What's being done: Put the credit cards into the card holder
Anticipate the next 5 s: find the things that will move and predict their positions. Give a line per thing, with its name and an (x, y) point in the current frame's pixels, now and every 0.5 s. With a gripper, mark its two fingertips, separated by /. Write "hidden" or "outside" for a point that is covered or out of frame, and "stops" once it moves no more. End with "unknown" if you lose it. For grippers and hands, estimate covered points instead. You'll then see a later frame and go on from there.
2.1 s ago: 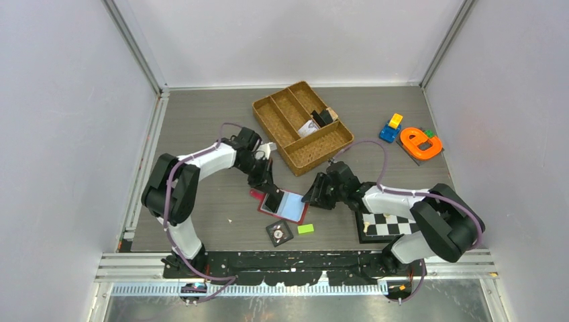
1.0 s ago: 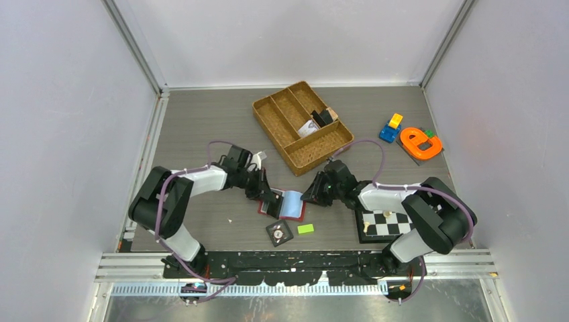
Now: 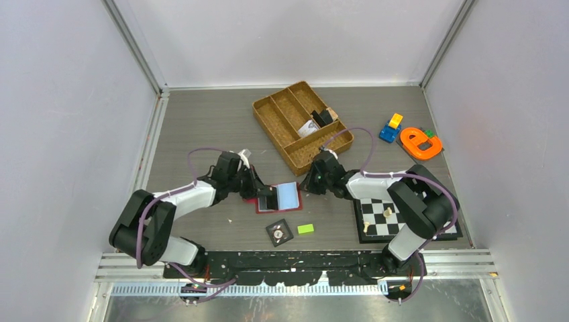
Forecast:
robot's left gripper: (270, 193)/(270, 193) (270, 193)/(271, 193) (272, 192)/(272, 192) (272, 192)/(273, 192) (272, 192)/(273, 192) (273, 192)/(274, 192) (269, 194)/(272, 192) (262, 195)/(271, 192) (255, 195)/(268, 192) (256, 198)/(270, 195) (258, 201)/(270, 198)

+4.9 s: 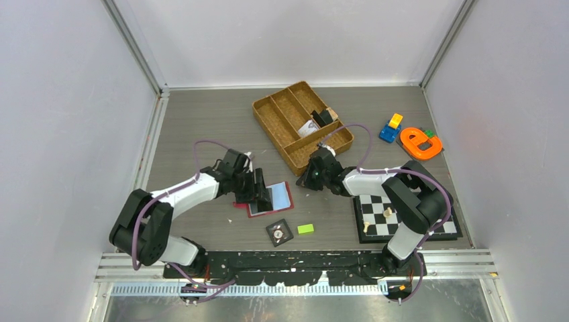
robot's left gripper: (256, 202)/(269, 199) (262, 200)/(274, 197) (256, 202)/(269, 200) (248, 199)/(264, 197) (246, 195)/(260, 193) (251, 203)/(264, 201) (256, 204)/(266, 202) (259, 205)/(267, 204) (259, 205)/(267, 203) (250, 186)/(261, 185) (253, 183)/(261, 181)
robot's right gripper: (299, 183)/(299, 183) (299, 183)/(299, 183) (300, 185)/(300, 185) (296, 189)/(305, 193) (278, 207)/(287, 211) (274, 207)/(280, 210) (271, 208)/(276, 210) (272, 207)/(275, 208) (272, 204)/(277, 205) (275, 207)/(282, 210) (269, 210)/(272, 211)

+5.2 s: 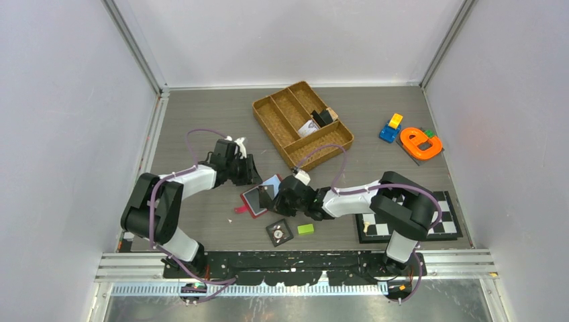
robot's left gripper: (255, 182)/(262, 181) (261, 183)/(264, 182) (259, 181)/(264, 180) (259, 183)/(264, 182) (261, 184)/(265, 183) (261, 183)/(266, 182) (255, 178)/(264, 177) (261, 200)/(271, 197) (264, 209)/(273, 205) stops
robot's right gripper: (269, 207)/(271, 208) (273, 202)/(275, 203) (273, 204)/(278, 206) (269, 209)/(277, 211) (270, 207)/(275, 209) (273, 205)/(277, 206) (278, 198)/(292, 201) (291, 190)/(305, 191) (286, 186)/(296, 186) stops

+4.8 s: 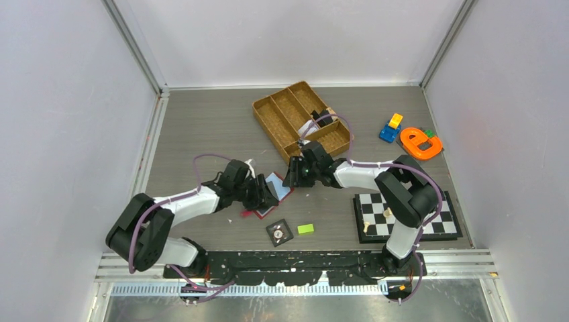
red card holder: (269, 195) (268, 195) (267, 195) (266, 195) (263, 195) (259, 195) stops
black credit card: (269, 194) (269, 194) (268, 193) (266, 193) (263, 193) (260, 193) stops
robot's left gripper: (268, 206)/(277, 202) (260, 205)/(270, 202) (261, 206)/(269, 203) (261, 206)/(268, 204) (261, 207)/(267, 205) (262, 207)/(267, 205) (250, 186)/(261, 184) (242, 182)/(252, 179) stops
robot's right gripper: (284, 185)/(292, 185) (288, 191)/(298, 191) (276, 206)/(282, 207) (274, 203)/(276, 204) (275, 198)/(276, 198) (272, 194)/(273, 194) (272, 192)/(277, 192) (271, 194)/(275, 195) stops

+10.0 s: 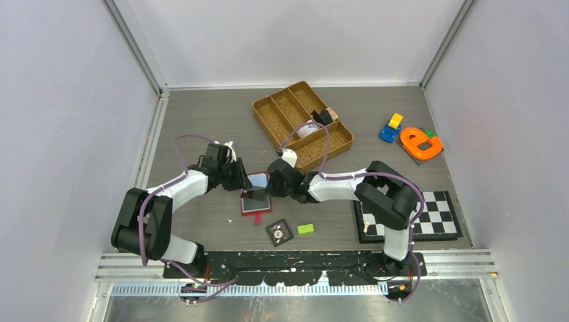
robot's left gripper: (246, 186)/(251, 185) (247, 187)/(252, 185) (241, 183)/(250, 180) (235, 200)/(245, 197) stops

